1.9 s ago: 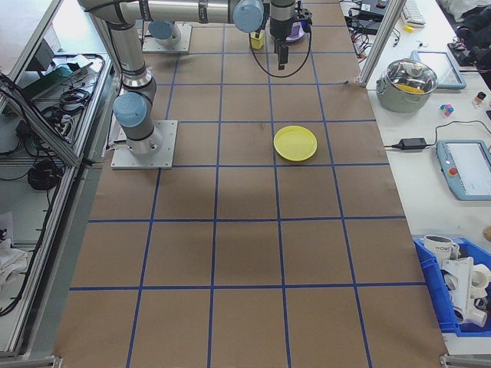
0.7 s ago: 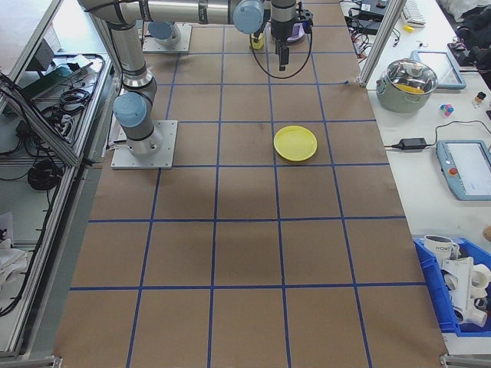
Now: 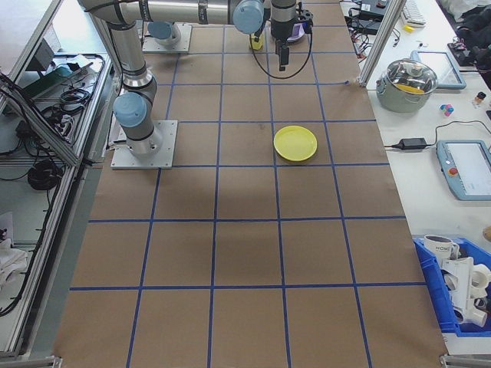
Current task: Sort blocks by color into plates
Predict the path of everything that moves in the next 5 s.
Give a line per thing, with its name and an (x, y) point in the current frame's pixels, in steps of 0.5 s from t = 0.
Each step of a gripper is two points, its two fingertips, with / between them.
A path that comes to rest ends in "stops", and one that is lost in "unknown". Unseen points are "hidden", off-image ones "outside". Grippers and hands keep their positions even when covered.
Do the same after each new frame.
yellow block: (256, 41) (256, 45) (253, 58) (250, 71) (246, 82) (247, 90) (252, 94) stops
left gripper: (256, 41)/(258, 36) (259, 45)/(259, 40) (256, 58)/(257, 53) (253, 72)/(255, 66) (248, 83)/(251, 78) (251, 87)/(253, 81) (259, 82)/(261, 76) outside outside outside outside
right gripper: (282, 71)/(281, 65) (282, 71)/(281, 66) (283, 72)/(281, 67) (283, 73)/(281, 67) (283, 75)/(281, 69) (282, 77)/(280, 71) (281, 78)/(279, 72) (276, 76)/(274, 70) (271, 76)/(269, 70) (267, 81)/(265, 75) (263, 86)/(261, 80)

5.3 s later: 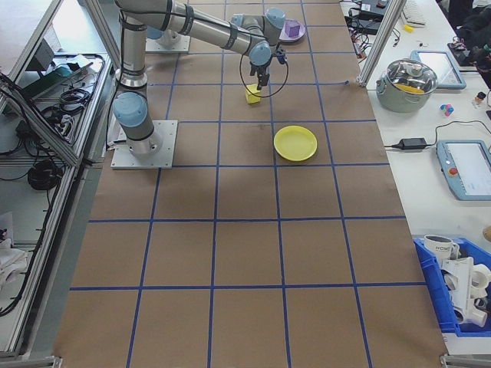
yellow block: (252, 94) (252, 94) (252, 94) (252, 94) (253, 94) (257, 92) (270, 102) (285, 116) (297, 128) (301, 138) (304, 146)
right gripper: (260, 90)/(258, 83) (261, 92)/(259, 85) (261, 94)/(259, 87) (259, 97)/(257, 91) (259, 97)/(257, 92) (262, 95)/(260, 90) (276, 104)/(273, 100) (292, 117)/(289, 113) (304, 127)/(301, 123) (307, 130)/(303, 125) (305, 126)/(300, 120)

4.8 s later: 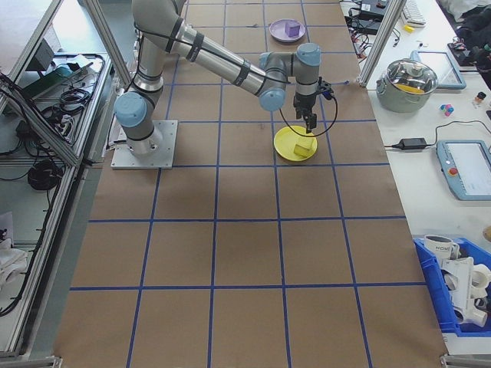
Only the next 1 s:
right gripper: (309, 133)/(305, 127) (294, 110)/(291, 105) (279, 88)/(277, 83)

